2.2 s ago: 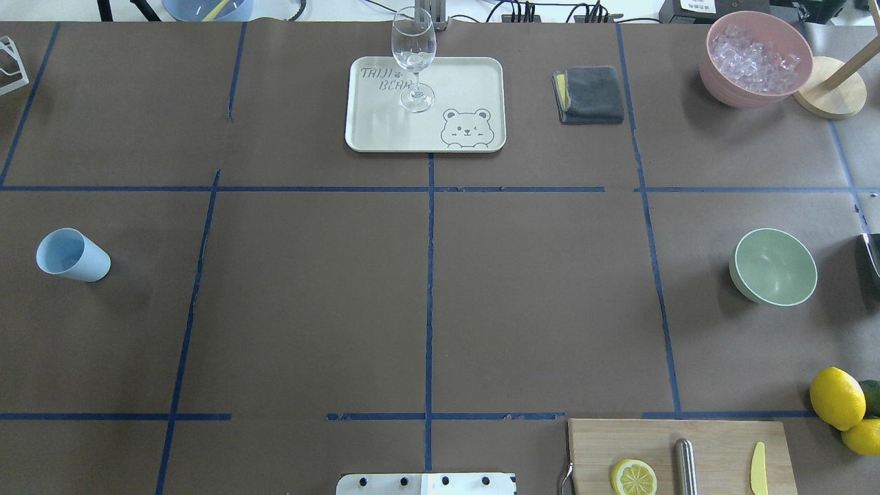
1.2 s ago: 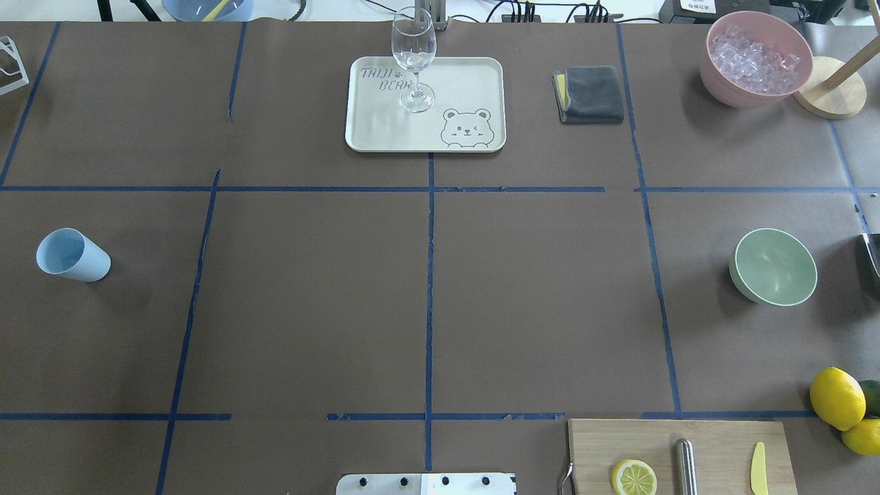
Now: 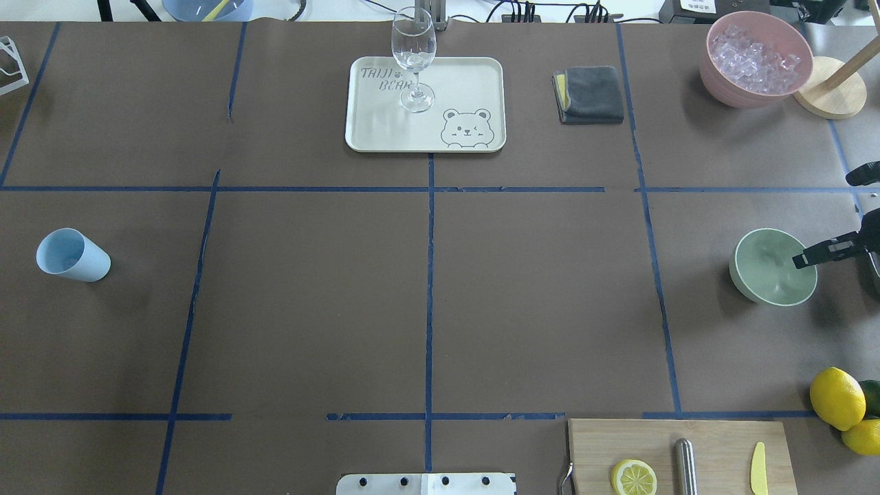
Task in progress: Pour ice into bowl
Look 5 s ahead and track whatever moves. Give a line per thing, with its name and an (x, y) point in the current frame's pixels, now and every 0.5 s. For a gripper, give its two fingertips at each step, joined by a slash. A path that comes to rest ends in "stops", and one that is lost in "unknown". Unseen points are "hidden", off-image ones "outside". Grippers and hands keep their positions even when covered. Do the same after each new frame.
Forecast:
green bowl: (773, 267) (668, 242) (564, 216) (419, 230) (323, 255) (307, 258) stops
robot's right gripper: (780, 268)/(804, 262) (766, 251)/(768, 251) (614, 216)/(615, 216) (441, 244)/(443, 244) (351, 269)/(354, 269) (345, 266)/(359, 268) (385, 215)/(438, 220) (607, 170)/(663, 161) (876, 207)/outside outside outside

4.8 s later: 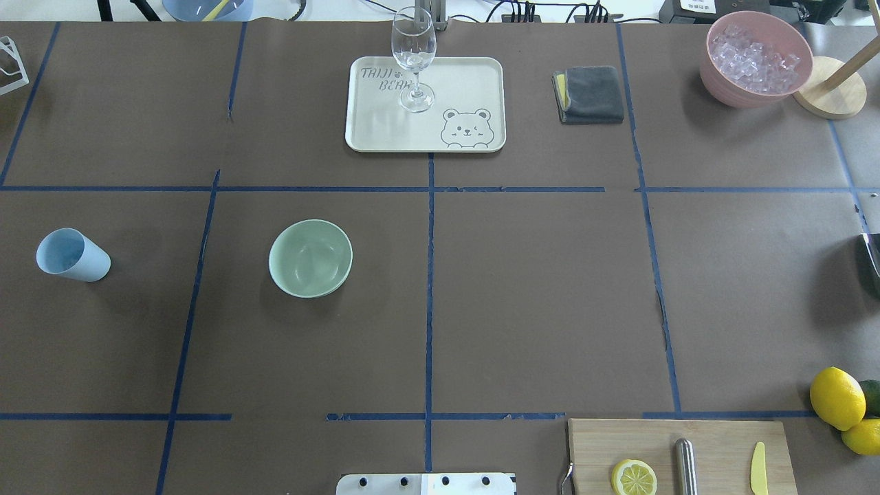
robot's left gripper: outside outside outside/(4, 213) outside/(23, 226) outside/(39, 240) (20, 242)/(70, 258) (30, 258)/(80, 273) (38, 273)/(89, 287) (17, 265)/(71, 272) (28, 261)/(80, 262) (41, 260)/(91, 259)

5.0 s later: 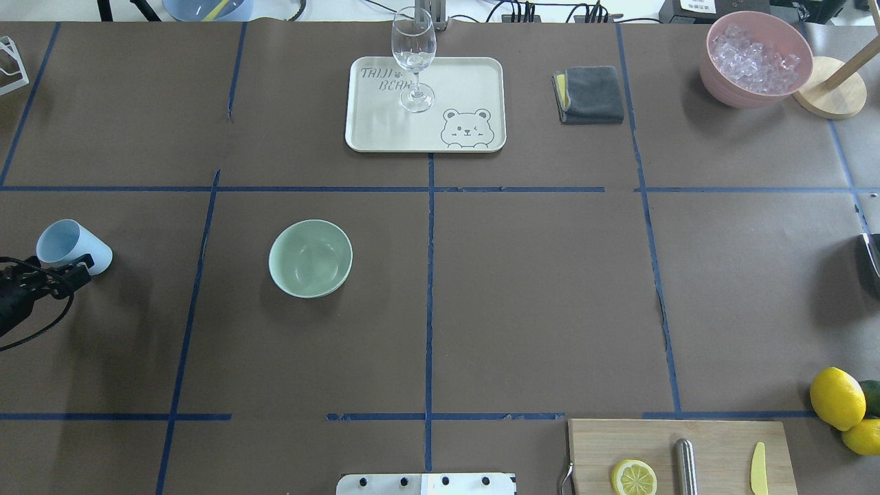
light blue cup: (73, 247) (78, 245) (78, 241) (78, 237) (95, 229) (112, 220) (129, 210) (151, 187) (210, 198) (246, 213) (247, 219)
ice cubes: hidden hidden hidden hidden hidden hidden hidden (151, 195) (209, 206) (244, 218) hidden
robot's left gripper: (40, 260)/(90, 259) (53, 254)/(101, 252) (68, 243)/(115, 240) (68, 241)/(114, 237) (78, 236)/(114, 236) (114, 217)/(150, 233) (131, 209)/(166, 227) (142, 181)/(182, 201) (194, 186)/(231, 209) (223, 194)/(250, 222) (232, 199)/(247, 228)

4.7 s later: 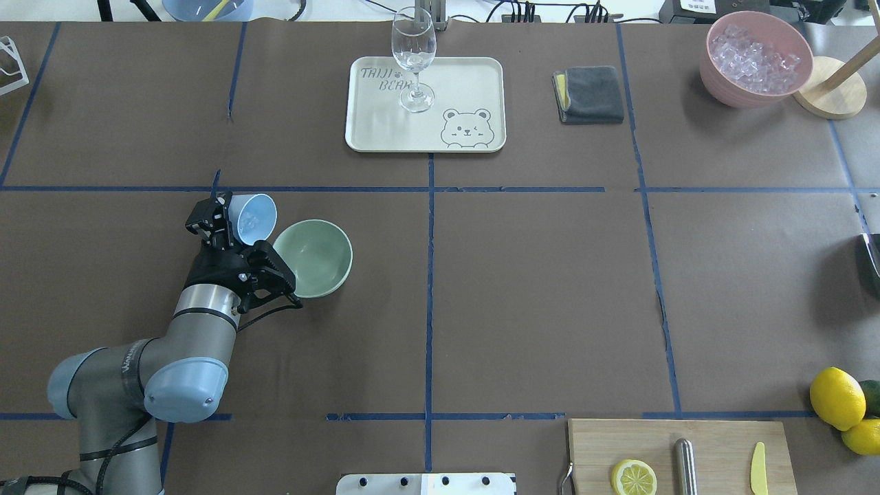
light blue cup: (250, 219) (245, 219) (242, 220) (250, 232) (256, 234) (262, 233) (284, 251) (261, 248) (225, 243) (118, 237) (63, 242)
ice cubes: (247, 223) hidden hidden (320, 265) stops
robot's left gripper: (227, 197)/(249, 225) (233, 198)/(243, 227) (241, 197)/(238, 223) (252, 211)/(241, 234) (257, 219)/(244, 241) (261, 209)/(261, 236) (268, 225)/(295, 256) (275, 247)/(312, 264) (218, 241)/(254, 246) (104, 228)/(142, 231) (53, 242)/(89, 244)

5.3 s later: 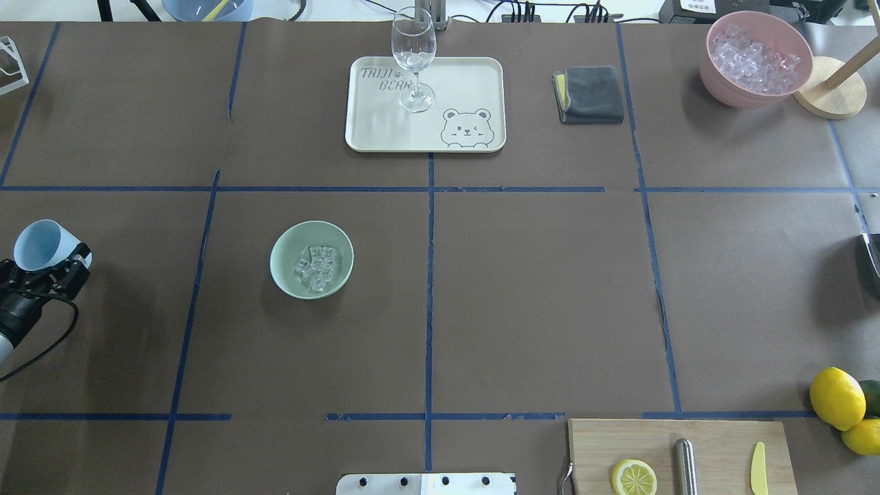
light blue cup: (51, 247) (61, 249) (67, 253) stops
robot's left gripper: (49, 245)/(85, 247) (57, 246)/(93, 248) (49, 247)/(98, 251) (32, 224)/(84, 233) outside/(43, 187) outside outside outside outside outside outside
robot's right gripper: outside outside outside outside outside outside outside (864, 205)/outside (704, 177)/(749, 178) (515, 212)/(568, 213) (398, 237)/(454, 239)

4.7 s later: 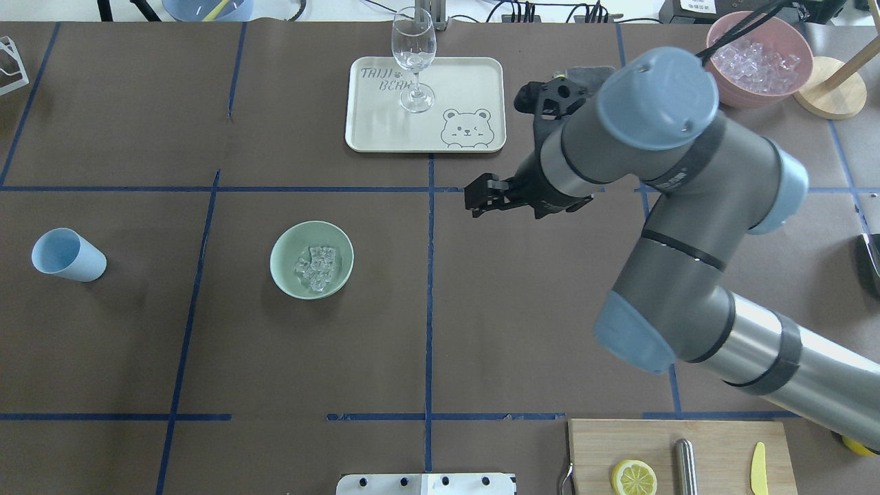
green bowl: (312, 260) (312, 260) (312, 260) (314, 245) (318, 223) (428, 186) (617, 182) (745, 237) (784, 273) (778, 273) (777, 272)
ice cubes: (318, 267) (316, 268) (315, 269) (317, 256) (320, 235) (424, 198) (604, 193) (726, 246) (764, 278) stops
robot's right gripper: (467, 223)/(523, 223) (360, 240)/(415, 242) (325, 258)/(374, 259) (342, 267)/(364, 268) (348, 250)/(350, 250) (451, 181)/(453, 181) (655, 181)/(657, 181) (778, 243)/(780, 243) (796, 268)/(798, 268) (789, 263)/(798, 261) (812, 246)/(853, 238)

